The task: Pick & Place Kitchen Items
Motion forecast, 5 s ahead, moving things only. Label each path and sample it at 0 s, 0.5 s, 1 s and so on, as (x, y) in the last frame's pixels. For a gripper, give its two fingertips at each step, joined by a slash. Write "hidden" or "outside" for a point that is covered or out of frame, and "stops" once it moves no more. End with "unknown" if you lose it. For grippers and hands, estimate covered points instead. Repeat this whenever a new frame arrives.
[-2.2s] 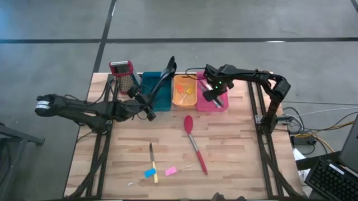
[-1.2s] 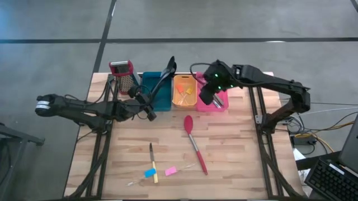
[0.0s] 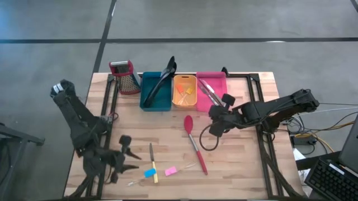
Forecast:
blue silicone brush with clear handle: (143, 177) (143, 177) (143, 177) (143, 177) (143, 177) hidden hidden hidden (148, 137) (157, 133) (164, 134)
robot's left gripper: (142, 159)/(140, 167) (148, 169)/(146, 176) (143, 167)/(142, 175) (148, 164)/(147, 171) (147, 170)/(147, 177) (148, 172)/(148, 178) (146, 175)/(145, 177) (142, 168)/(142, 169) (153, 131)/(153, 132) (161, 127)/(161, 129) (175, 137)/(175, 139)
robot's right gripper: (211, 111)/(211, 111) (212, 112)/(212, 111) (212, 112)/(212, 112) (211, 112)/(211, 112) (211, 112)/(212, 112) (212, 112)/(212, 112) (212, 112)/(212, 112) (212, 112)/(212, 112) (207, 116)/(207, 116) (198, 123)/(198, 123) (193, 131)/(193, 131)

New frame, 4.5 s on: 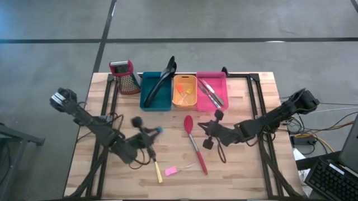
blue silicone brush with clear handle: (157, 133) (164, 134) (172, 135) (173, 134) (174, 135) (181, 135) (188, 115) (189, 86) (182, 77) (181, 84) (184, 91)
robot's left gripper: (161, 127)/(161, 129) (175, 137)/(175, 139) (176, 135)/(176, 136) (178, 134)/(178, 136) (178, 134)/(178, 136) (179, 131)/(177, 139) (170, 120)/(170, 129) (167, 112)/(169, 121) (164, 118)/(165, 127) (162, 123)/(163, 132) (162, 123)/(162, 132)
robot's right gripper: (198, 123)/(198, 123) (193, 131)/(193, 131) (190, 138)/(191, 132) (182, 142)/(183, 132) (174, 139)/(175, 134) (177, 135)/(177, 135) (191, 124)/(191, 124) (190, 94)/(190, 93) (186, 87)/(186, 87) (187, 94)/(187, 94) (189, 100)/(189, 100)

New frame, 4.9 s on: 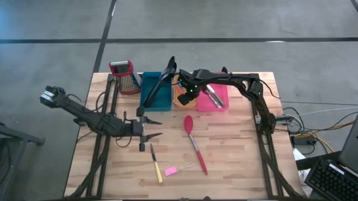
robot's right gripper: (189, 100)/(189, 100) (189, 100)/(189, 99) (186, 97)/(189, 95) (184, 90)/(187, 88) (193, 100)/(193, 99) (203, 129)/(204, 129) (204, 141)/(206, 137) (198, 148)/(202, 142) (198, 149)/(202, 144) (194, 153)/(198, 148) (197, 152)/(199, 150)

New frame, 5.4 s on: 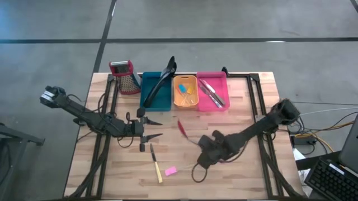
red serving spoon: (197, 143) (206, 133) (196, 174) (196, 194) (196, 197) (196, 197) (194, 197) (195, 197) (196, 197) (198, 198) (200, 199)
robot's left gripper: (162, 124)/(163, 133) (163, 126)/(164, 135) (169, 133)/(168, 141) (171, 161)/(165, 168) (185, 168)/(178, 175) (190, 174)/(183, 180) (191, 171)/(185, 178) (188, 176)/(181, 181) (190, 176)/(182, 182) (191, 180)/(184, 186) (196, 176)/(188, 182)
robot's right gripper: (202, 148)/(203, 147) (208, 139)/(209, 138) (199, 170)/(199, 169) (193, 183)/(193, 182) (192, 188)/(191, 187) (192, 188)/(191, 187) (190, 190)/(189, 188) (188, 187)/(188, 186) (189, 189)/(189, 187) (193, 192)/(192, 191) (195, 194)/(194, 193)

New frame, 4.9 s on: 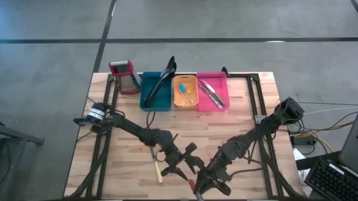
red serving spoon: (201, 199) (199, 198) (199, 198) (198, 199) (197, 199) (197, 199) (198, 197) (199, 138) (185, 72) (178, 66) (172, 74)
robot's left gripper: (195, 175)/(188, 181) (194, 181)/(186, 186) (195, 182)/(187, 187) (197, 182)/(191, 186) (196, 182)/(194, 184) (196, 181)/(193, 184) (192, 178)/(189, 181) (180, 126)/(180, 130) (163, 78)/(165, 81) (159, 81)/(160, 83) (155, 91)/(157, 93)
robot's right gripper: (196, 196)/(195, 195) (194, 194)/(193, 193) (195, 195)/(194, 194) (196, 196)/(194, 195) (195, 196)/(194, 195) (195, 196)/(193, 195) (206, 195)/(198, 188) (195, 162)/(193, 154) (200, 139)/(201, 135) (203, 135)/(204, 133) (203, 136)/(204, 132)

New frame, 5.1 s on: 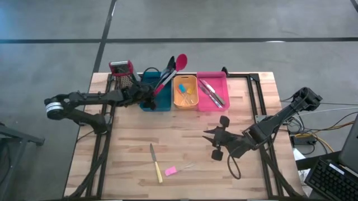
red serving spoon: (171, 75) (167, 79) (166, 83) (167, 88) (167, 91) stops
robot's left gripper: (154, 92)/(156, 94) (149, 98)/(151, 100) (149, 97)/(153, 101) (153, 93)/(159, 101) (163, 110)/(165, 119) (160, 136)/(159, 149) (152, 160)/(148, 172) (159, 174)/(152, 185) (159, 171)/(152, 181) (158, 161)/(152, 170) (152, 161)/(150, 165)
robot's right gripper: (203, 136)/(204, 132) (203, 135)/(204, 133) (203, 136)/(204, 133) (203, 137)/(204, 132) (203, 136)/(204, 133) (200, 141)/(201, 138) (195, 147)/(195, 141) stops

